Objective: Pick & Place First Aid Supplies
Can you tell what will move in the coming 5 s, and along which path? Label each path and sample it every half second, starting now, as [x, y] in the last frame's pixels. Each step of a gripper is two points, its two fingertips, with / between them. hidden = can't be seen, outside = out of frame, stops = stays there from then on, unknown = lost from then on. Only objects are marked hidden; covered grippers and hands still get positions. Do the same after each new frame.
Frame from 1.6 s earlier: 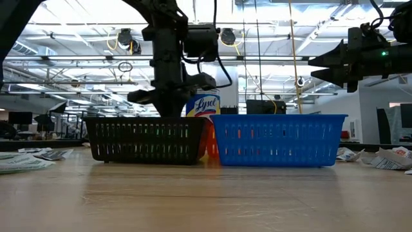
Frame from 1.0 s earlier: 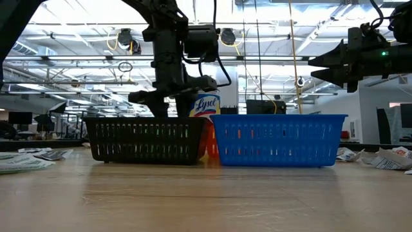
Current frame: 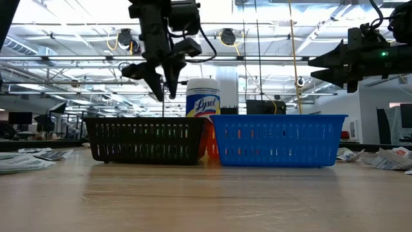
flat white first aid packet: [9, 155] [9, 155] [9, 155] [9, 155] [9, 155] [9, 155] [11, 146] [15, 124] [46, 112] [84, 103] [122, 95]
robot's left gripper: [162, 102]/[173, 98] [111, 107]/[123, 103] [52, 112]/[66, 108] [7, 123]/[19, 121] outside/[6, 144] outside/[11, 157] outside [9, 130]/[10, 130] [27, 94]/[27, 94] [69, 91]/[69, 91] [125, 96]/[125, 96]

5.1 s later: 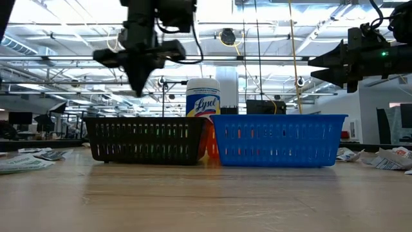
robot's left gripper: [135, 97]/[135, 97] [165, 99]/[165, 99] [178, 121]/[178, 121] [180, 131]/[183, 131] [176, 131]/[187, 130] [172, 127]/[191, 125] [157, 102]/[173, 100] [111, 107]/[132, 106] [104, 117]/[126, 117] [110, 141]/[133, 142] [95, 152]/[118, 154]

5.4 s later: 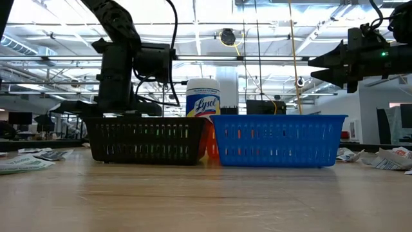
small white and green packet: hidden hidden [77, 108] [111, 101] [162, 102] hidden hidden hidden hidden hidden hidden
robot's left gripper: [100, 154]/[117, 155] [111, 143]/[112, 143] [84, 118]/[84, 118] [116, 112]/[117, 112] [165, 111]/[165, 111] [173, 130]/[175, 130] [167, 128]/[182, 128] [163, 117]/[177, 113] [123, 105]/[136, 103] [54, 112]/[64, 113] outside

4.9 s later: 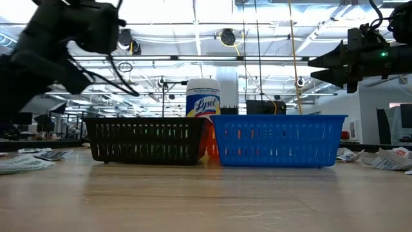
large white gauze packet: hidden hidden hidden hidden hidden hidden [37, 87] [122, 92] [165, 106] hidden hidden
robot's left gripper: outside outside outside outside outside outside [66, 96]/[66, 96] [150, 96]/[150, 96] [183, 106]/[183, 106] [180, 124]/[180, 124] [173, 124]/[187, 124]

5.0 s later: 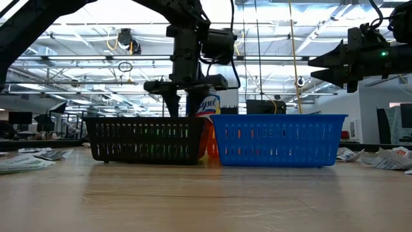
robot's left gripper: [173, 124]/[187, 124] [164, 107]/[183, 106] [123, 100]/[142, 98] [34, 101]/[52, 99] outside outside outside outside outside outside [82, 82]/[82, 82]

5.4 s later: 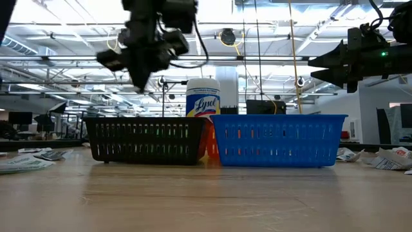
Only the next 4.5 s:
thin white sachet: [132, 90] [156, 110] hidden hidden hidden hidden hidden hidden hidden hidden
robot's left gripper: [137, 93]/[137, 93] [165, 119]/[165, 119] [169, 123]/[177, 122] [155, 117]/[176, 116] [118, 100]/[144, 102] [54, 88]/[91, 93] outside/[25, 83] outside outside outside

